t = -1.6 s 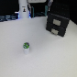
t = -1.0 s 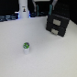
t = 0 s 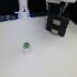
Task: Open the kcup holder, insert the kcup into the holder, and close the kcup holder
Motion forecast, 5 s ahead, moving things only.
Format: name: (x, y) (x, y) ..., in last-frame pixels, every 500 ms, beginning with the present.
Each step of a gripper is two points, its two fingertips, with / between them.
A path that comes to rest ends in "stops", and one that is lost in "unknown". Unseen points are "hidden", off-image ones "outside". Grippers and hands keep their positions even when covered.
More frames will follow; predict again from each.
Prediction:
black k-cup holder drawer with beige handle: (58, 19) (58, 19) (58, 19) (58, 19) (58, 19) (58, 20) (58, 21) (57, 23) (57, 25) (56, 27) (56, 27)
robot gripper with teal finger pads: (48, 13)/(60, 16) (52, 14)/(62, 18) (53, 17)/(63, 21) (53, 21)/(62, 25) (53, 23)/(61, 26) (52, 24)/(60, 27) (52, 25)/(60, 28) (51, 28)/(59, 31) (50, 31)/(59, 35) (49, 33)/(58, 36) (47, 33)/(58, 37)

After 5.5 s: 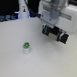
white k-cup with green lid: (26, 48) (26, 48) (26, 48) (26, 48) (26, 48) hidden hidden hidden (32, 39) (40, 27) (48, 19)
robot gripper with teal finger pads: (45, 33)/(57, 38) (41, 32)/(50, 41) (37, 31)/(42, 43) (33, 34)/(36, 46) (29, 37)/(31, 49) (27, 43)/(27, 52) (27, 44)/(27, 51) (28, 41)/(28, 48) (32, 35)/(33, 41) (39, 23)/(42, 29) (46, 16)/(50, 21)

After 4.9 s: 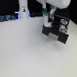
white k-cup with green lid: (47, 20) (51, 18) (56, 17) (59, 17) (58, 20) (57, 22) (56, 23) (56, 25) stops
robot gripper with teal finger pads: (45, 16)/(49, 21) (49, 15)/(54, 19) (53, 14)/(59, 17) (56, 14)/(62, 17) (55, 17)/(61, 19) (54, 19)/(60, 21) (54, 20)/(61, 23) (53, 21)/(64, 23) (52, 19)/(65, 22) (49, 24)/(63, 28) (46, 31)/(60, 35)

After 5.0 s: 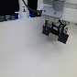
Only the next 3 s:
black k-cup holder drawer with beige handle: (56, 28) (56, 28) (56, 27) (57, 24) (58, 21) (58, 20) (58, 19)
robot gripper with teal finger pads: (46, 31)/(60, 35) (48, 37)/(61, 41) (50, 38)/(61, 39) (54, 35)/(65, 36) (58, 32)/(68, 31) (61, 28)/(69, 27) (63, 25)/(71, 23)

